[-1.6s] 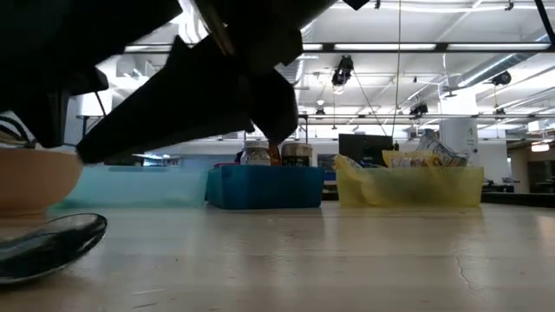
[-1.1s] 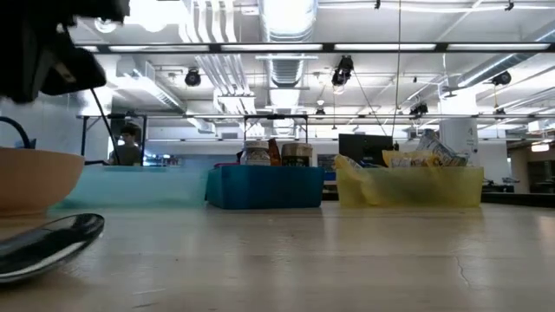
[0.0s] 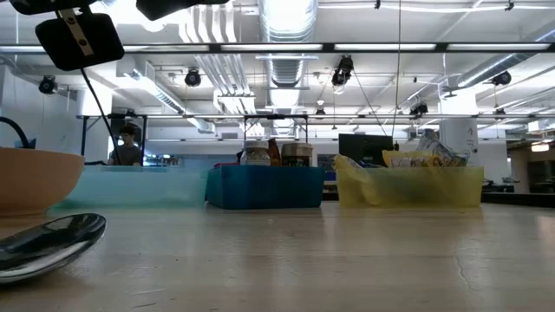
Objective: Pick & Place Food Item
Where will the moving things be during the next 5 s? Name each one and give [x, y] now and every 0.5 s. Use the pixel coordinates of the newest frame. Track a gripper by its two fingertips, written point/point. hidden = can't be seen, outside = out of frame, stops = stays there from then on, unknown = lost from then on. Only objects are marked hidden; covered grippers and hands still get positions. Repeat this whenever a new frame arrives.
gold spoon with green handle: [204, 1] [206, 2] [211, 4] [218, 5] hidden hidden hidden hidden hidden hidden hidden
robot's right gripper: [152, 14]/outside [166, 11]/[167, 10] [166, 10]/[167, 10] [173, 18]/[174, 18] outside outside outside outside outside outside outside

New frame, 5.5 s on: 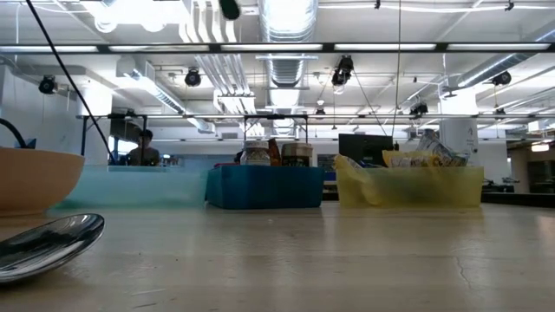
gold spoon with green handle: [227, 3] [175, 36] [155, 111] [134, 155] [123, 183] [121, 192] [122, 194] [122, 197] stops
robot's left gripper: outside [180, 27]/[180, 27] [157, 117]/[157, 117] [135, 164]/[135, 164] [122, 185]/[122, 185] [120, 200]/[120, 200] [126, 198]/[126, 198] [126, 198]/[126, 199] [126, 193]/[126, 196] [157, 139]/[162, 138] [163, 61]/[170, 50]
robot's right gripper: outside outside outside outside/[319, 1] outside/[322, 0] outside outside/[321, 0] outside/[322, 1] outside/[323, 3] outside/[305, 28] outside/[283, 15]

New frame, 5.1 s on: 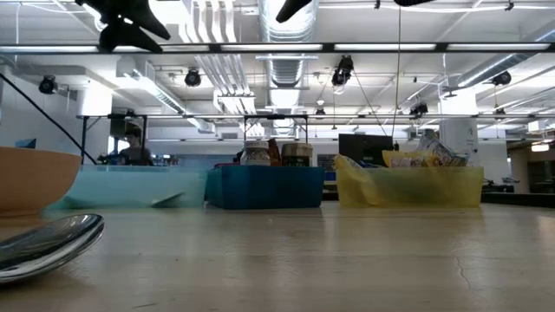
robot's left gripper: [163, 53]/[170, 41] [160, 59]/[168, 47] [162, 63]/[170, 51] [170, 76]/[174, 55] [152, 66]/[158, 31] [109, 39]/outside [123, 42]/[131, 1] [116, 76]/[129, 41] [154, 65]/[170, 27] [234, 19]/outside [205, 27]/outside
robot's right gripper: outside/[279, 15] [169, 21]/[225, 62] [101, 63]/[164, 98] outside/[291, 12] outside outside outside [427, 7]/[422, 23] [431, 19]/[426, 33] [431, 23]/[426, 37] [431, 24]/[426, 38]

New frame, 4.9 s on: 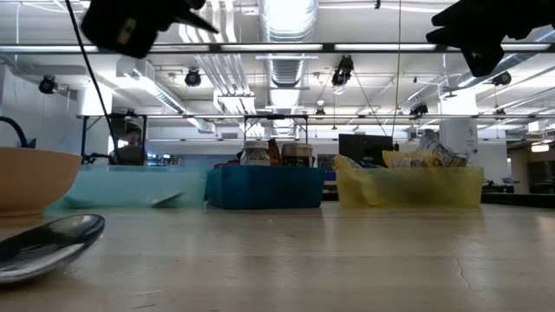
silver spoon with teal handle: [35, 253] [35, 253] [35, 253] [35, 253] [35, 253] [35, 253] [35, 253] [35, 253] [50, 252] [62, 257] [74, 210]
robot's left gripper: [218, 24]/outside [122, 31]/[182, 1] [2, 3]/outside outside/[110, 48] outside/[15, 83] outside outside outside outside outside [59, 259]/[78, 255]

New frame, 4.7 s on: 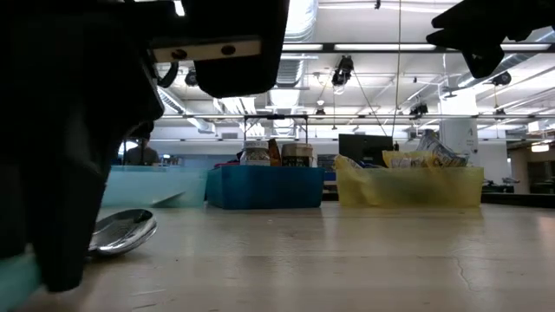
silver spoon with teal handle: [66, 259] [80, 177] [94, 94] [112, 83] [117, 102] [108, 119] [106, 120] [103, 121] [114, 129] [135, 143] [134, 163]
robot's left gripper: [9, 302]/[35, 295] [82, 232]/[97, 229] [116, 124]/[125, 124] [116, 85]/[121, 86] [129, 107]/[132, 108] [111, 121]/[114, 121] [106, 123]/[108, 124] [106, 124]/[108, 124] [126, 129]/[126, 129] [133, 144]/[134, 144] [137, 164]/[137, 164]

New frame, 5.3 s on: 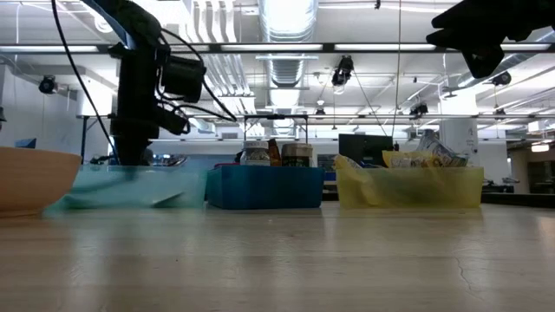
silver spoon with teal handle: [127, 177] [118, 191] [116, 199] stops
robot's left gripper: [130, 177]/[130, 177] [126, 192]/[126, 192] [128, 191]/[128, 193] [128, 191]/[129, 192] [144, 150]/[143, 149] [149, 70]/[145, 68] [131, 70]/[125, 68] [129, 74]/[120, 72] [124, 96]/[114, 95] stops
robot's right gripper: [431, 25]/[426, 39] [431, 25]/[426, 39] [431, 25]/[426, 39] [431, 25]/[426, 39] [431, 25]/[426, 39] [431, 25]/[426, 39] [431, 25]/[426, 39] [431, 25]/[426, 39] [431, 25]/[426, 39] [429, 14]/[423, 26] outside

